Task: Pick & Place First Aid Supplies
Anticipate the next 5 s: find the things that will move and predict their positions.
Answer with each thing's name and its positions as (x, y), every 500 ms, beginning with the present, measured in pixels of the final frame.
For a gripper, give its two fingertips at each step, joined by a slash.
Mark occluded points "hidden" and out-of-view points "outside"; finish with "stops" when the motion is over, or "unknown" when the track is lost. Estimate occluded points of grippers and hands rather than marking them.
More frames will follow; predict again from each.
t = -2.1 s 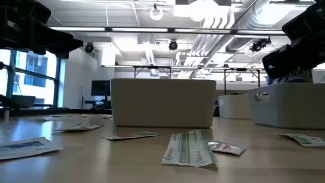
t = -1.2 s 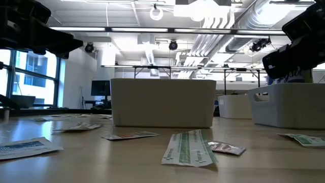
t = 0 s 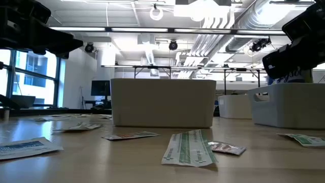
robot's right gripper: (268, 61)/(268, 61) (260, 62)/(260, 62) (248, 41)/(248, 41) (251, 16)/(251, 16) (242, 3)/(242, 3) (264, 30)/(259, 34) (324, 113)/(305, 112) outside/(312, 123) outside/(317, 131) (324, 163)/(310, 155) outside/(324, 162)

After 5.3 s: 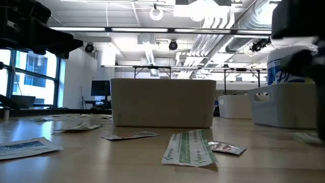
green and white wrapped bandage: (312, 138) (251, 67) (273, 50) hidden hidden hidden hidden hidden hidden hidden hidden
robot's right gripper: (317, 137)/(316, 137) (245, 39)/(245, 39) (265, 32)/(265, 32) (284, 80)/(284, 80) (288, 85)/(292, 85) (285, 44)/(290, 47) outside outside outside outside outside

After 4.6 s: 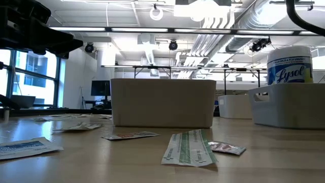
white wrapped bandage: hidden hidden hidden hidden (304, 71) (295, 92) hidden hidden hidden hidden hidden
green and white wrapped bandage: (189, 148) (189, 148) (189, 148) (189, 148) (189, 148) (189, 148) (189, 148) (189, 148) (189, 148) (189, 148) (194, 141)
robot's right gripper: outside outside outside outside (294, 38)/(294, 38) (288, 90)/(288, 90) (277, 97)/(283, 97) (248, 54)/(253, 56) (207, 12)/(204, 24) (181, 105)/(181, 106) (185, 130)/(184, 128)

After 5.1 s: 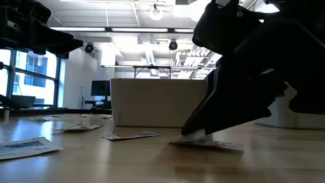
green and white wrapped bandage: (196, 139) (190, 129) (184, 118) (195, 127) (212, 143) (230, 27) (290, 55) (295, 79) hidden hidden hidden
silver and red foil packet: (210, 145) (209, 147) (208, 148) (215, 147) (226, 145) stops
robot's right gripper: (182, 138)/(182, 134) (175, 126)/(175, 125) (173, 144)/(173, 140) (184, 154)/(184, 152) (185, 115)/(185, 115) (224, 15)/(224, 15) (281, 46)/(281, 46) (295, 78)/(295, 78) (319, 94)/(321, 93) (269, 51)/(270, 53) (195, 19)/(191, 28)

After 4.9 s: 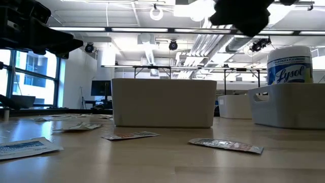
silver and red foil packet: (226, 145) (226, 145) (226, 145) (226, 145) (248, 144) (248, 144) (248, 144) (247, 144) (246, 144) (246, 144) (243, 143)
robot's right gripper: (209, 15)/(206, 23) (213, 104)/(207, 106) (248, 135)/(239, 135) (245, 149)/(236, 148) (276, 125)/(268, 125) (280, 146)/(267, 146) (284, 149)/(273, 148) (257, 118)/(249, 119) (244, 100)/(232, 104) (256, 134)/(240, 130) (254, 170)/(241, 159)

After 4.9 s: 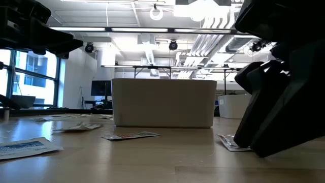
silver and red foil packet: (243, 143) (244, 142) (232, 101) (210, 62) (169, 65) hidden hidden hidden hidden hidden hidden
white and orange ointment packet: (131, 136) (131, 136) (131, 136) (131, 136) (131, 136) (131, 136) (131, 136) (131, 136) (131, 136) (163, 138) (187, 140)
robot's right gripper: (256, 169)/(241, 159) (253, 174)/(252, 172) (236, 118)/(236, 118) (200, 42)/(200, 42) (158, 57)/(158, 57) (143, 76)/(143, 76) (154, 93)/(155, 93) (129, 40)/(131, 43) (101, 107)/(105, 106) (140, 141)/(140, 139) (191, 135)/(185, 131)

